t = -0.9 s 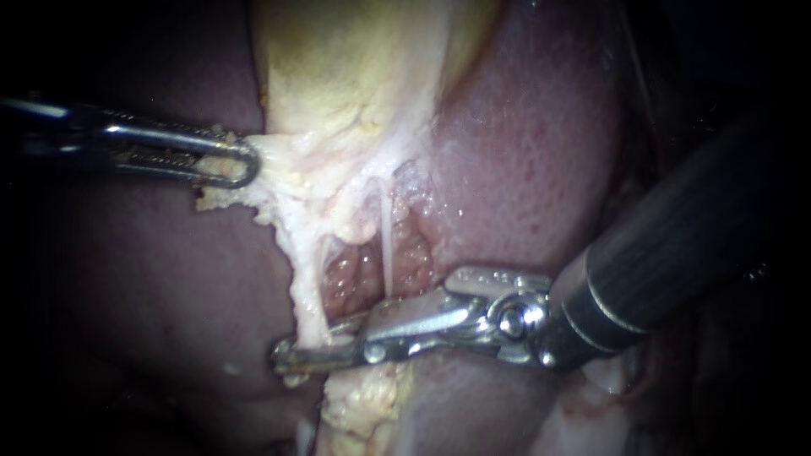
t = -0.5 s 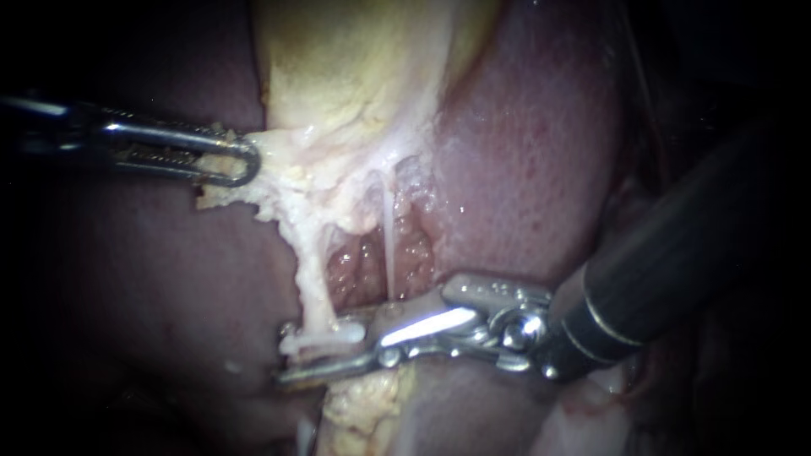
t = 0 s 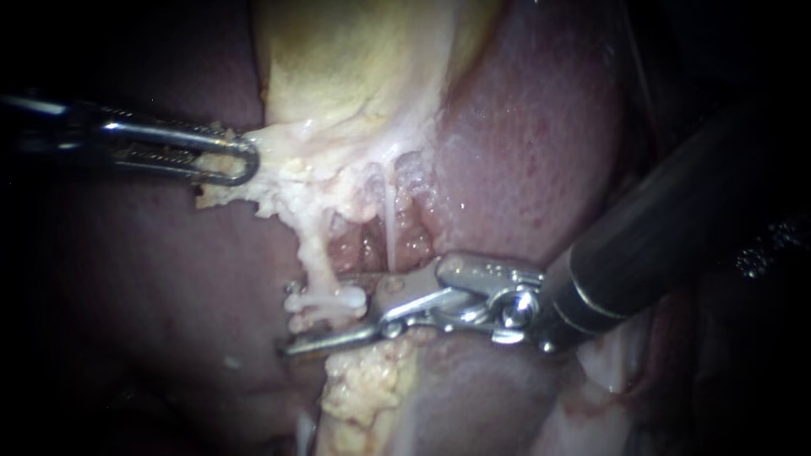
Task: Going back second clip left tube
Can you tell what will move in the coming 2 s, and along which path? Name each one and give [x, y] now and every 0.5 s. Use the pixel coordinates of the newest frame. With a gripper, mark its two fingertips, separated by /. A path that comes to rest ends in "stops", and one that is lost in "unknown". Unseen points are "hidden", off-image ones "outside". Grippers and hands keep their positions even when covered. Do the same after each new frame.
white plastic surgical clip: [326, 303] [333, 301] [333, 305] [337, 307] [342, 308]
thick whitish tissue tube: [319, 272] [327, 270] [328, 272] [332, 273] [338, 273]
left gripper: [258, 158]/[251, 171] [258, 160]/[251, 172] [258, 161]/[251, 173] [264, 163]/[257, 175] [275, 165]/[268, 178]
right gripper: [291, 289]/[283, 351] [308, 270]/[302, 338] [350, 260]/[349, 333] [408, 245]/[409, 323] [476, 228]/[478, 311]

